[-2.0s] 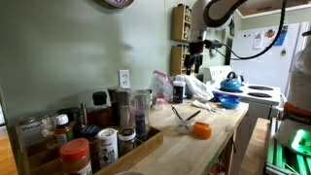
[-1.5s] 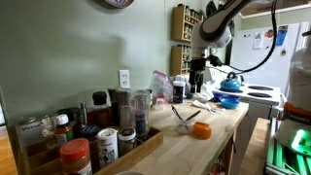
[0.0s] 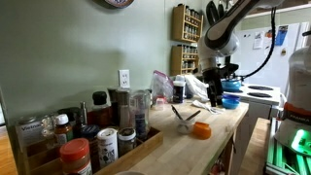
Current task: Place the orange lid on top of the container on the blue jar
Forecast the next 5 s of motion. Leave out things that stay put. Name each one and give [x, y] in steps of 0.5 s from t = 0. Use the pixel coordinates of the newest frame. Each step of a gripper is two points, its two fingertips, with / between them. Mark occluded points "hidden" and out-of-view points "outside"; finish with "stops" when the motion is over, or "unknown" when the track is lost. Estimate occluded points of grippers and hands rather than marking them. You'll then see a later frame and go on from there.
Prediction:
gripper: [214, 107]/[220, 106] [208, 107]/[217, 106] [203, 110]/[210, 110] [194, 116]/[204, 116] [192, 116]/[202, 116] [193, 117]/[204, 117] [198, 119]/[205, 119] [204, 123]/[206, 123] [202, 123]/[209, 124] [204, 124]/[204, 124] [196, 123]/[196, 123]

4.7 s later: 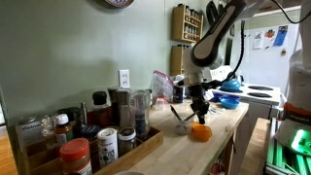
orange lid: [198, 128] [197, 128] [197, 128] [197, 128] [197, 128] [197, 129] [197, 130] [190, 118] [183, 107] [177, 96] [169, 85]
gripper: [202, 124]/[202, 124] [196, 123]/[197, 124] [193, 117]/[197, 120] [193, 113]/[198, 116] [194, 115]/[200, 119] [196, 122]/[199, 124] [197, 123]/[197, 124] [189, 111]/[189, 111] [185, 100]/[185, 100] [182, 91]/[182, 91] [173, 81]/[173, 81]

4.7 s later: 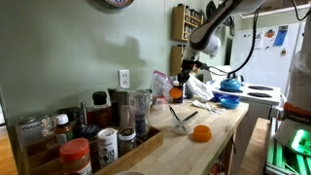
orange lid: [175, 93] [166, 81] [167, 78] [170, 75] [172, 74] [174, 73] [177, 70] [177, 68] [178, 69] [180, 71] [181, 73]
gripper: [180, 89]/[180, 89] [172, 78]/[171, 78] [171, 78]/[171, 78] [177, 72]/[177, 72] [177, 73]/[177, 72] [180, 71]/[179, 71] [184, 69]/[184, 69] [184, 67]/[183, 67] [185, 67]/[185, 67] [187, 70]/[186, 69] [188, 72]/[187, 72]

